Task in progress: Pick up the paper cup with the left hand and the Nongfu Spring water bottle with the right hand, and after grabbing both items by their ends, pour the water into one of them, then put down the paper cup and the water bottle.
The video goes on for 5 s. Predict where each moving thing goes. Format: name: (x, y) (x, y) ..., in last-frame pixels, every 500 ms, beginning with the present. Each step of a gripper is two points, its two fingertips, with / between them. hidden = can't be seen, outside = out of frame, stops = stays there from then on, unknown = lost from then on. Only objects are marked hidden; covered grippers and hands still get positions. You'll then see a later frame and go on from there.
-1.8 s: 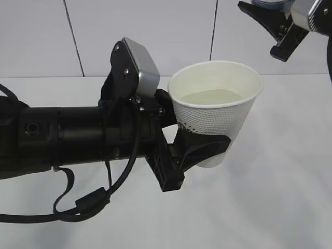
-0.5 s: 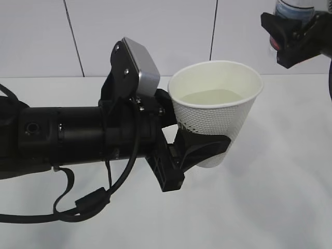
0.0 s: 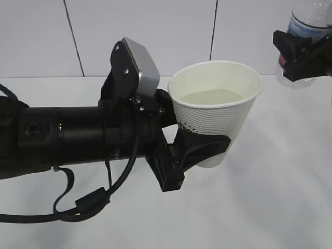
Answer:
white paper cup with green logo: (214, 111) (214, 111) (214, 111) (214, 111) (213, 109) (191, 92) (167, 76) (151, 65) (134, 49) (123, 46) (103, 44)
clear water bottle with red label: (308, 28) (317, 53) (326, 75) (330, 88) stops
robot's left gripper: (206, 115)/(224, 140) (206, 115)/(224, 140) (206, 115)/(224, 140) (206, 115)/(224, 140) (205, 114)/(224, 139) (190, 99)/(209, 119) (163, 84)/(182, 99) (148, 72)/(167, 85) (132, 58)/(153, 70) (123, 55)/(145, 65) (100, 54)/(122, 63)
robot's right gripper: (277, 37)/(306, 24) (287, 63)/(316, 54) (298, 81)/(327, 76) (304, 95)/outside stops

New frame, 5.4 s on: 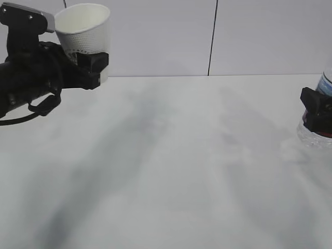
white paper cup with green logo: (86, 42) (59, 39) (35, 37) (21, 37) (29, 48) (36, 58) (40, 65) (44, 68) (48, 70) (54, 78) (60, 90)
robot's left gripper: (83, 51)/(106, 58) (56, 49)/(79, 51) (34, 47)/(58, 47) (20, 47)/(44, 46) (28, 62)/(52, 62) (33, 69)/(56, 69) (37, 76)/(59, 76) (38, 81)/(60, 81) (43, 83)/(64, 82) (51, 86)/(71, 85) (56, 98)/(75, 97)

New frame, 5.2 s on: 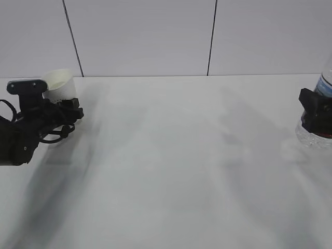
robot's left gripper: (57, 103)/(76, 102) (57, 102)/(76, 100) (58, 103)/(76, 102) (52, 95)/(79, 93) (51, 94)/(78, 91) (53, 99)/(79, 97) (54, 104)/(80, 102) (56, 110)/(81, 107) (54, 111)/(79, 109) (43, 106)/(69, 104) (26, 100)/(54, 98)

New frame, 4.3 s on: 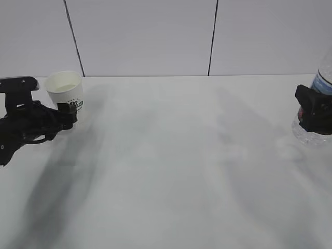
clear water bottle with red label: (326, 87) (326, 87) (326, 87) (326, 87) (323, 85) (316, 81) (310, 78) (299, 75) (285, 75) (275, 80) (271, 87)
robot's left gripper: (49, 111)/(74, 109) (37, 106)/(63, 103) (21, 118)/(50, 117) (6, 103)/(36, 102) (7, 91)/(37, 92) (13, 91)/(42, 93) (9, 91)/(38, 92) stops
robot's right gripper: (300, 91)/(329, 86) (300, 91)/(329, 86) (300, 91)/(329, 86) (300, 91)/(329, 86) (300, 91)/(330, 86) (303, 84)/outside (286, 86)/(313, 83) (273, 84)/(299, 81) (261, 81)/(284, 78) (252, 87)/(274, 84) (249, 96)/(270, 93)

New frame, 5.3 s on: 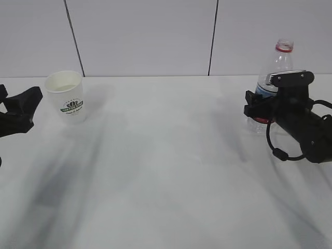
robot's left gripper: (8, 91)/(38, 92) (9, 91)/(37, 92) (9, 91)/(37, 92) (9, 91)/(37, 92) (9, 90)/(37, 92) outside/(13, 58) outside outside outside outside outside
robot's right gripper: (247, 96)/(271, 92) (248, 86)/(275, 83) (254, 86)/(281, 84) (263, 90)/(292, 88) (273, 89)/(303, 87) (286, 92)/(317, 89) (298, 96)/(331, 94) (308, 95)/outside (317, 100)/outside (331, 108)/outside outside

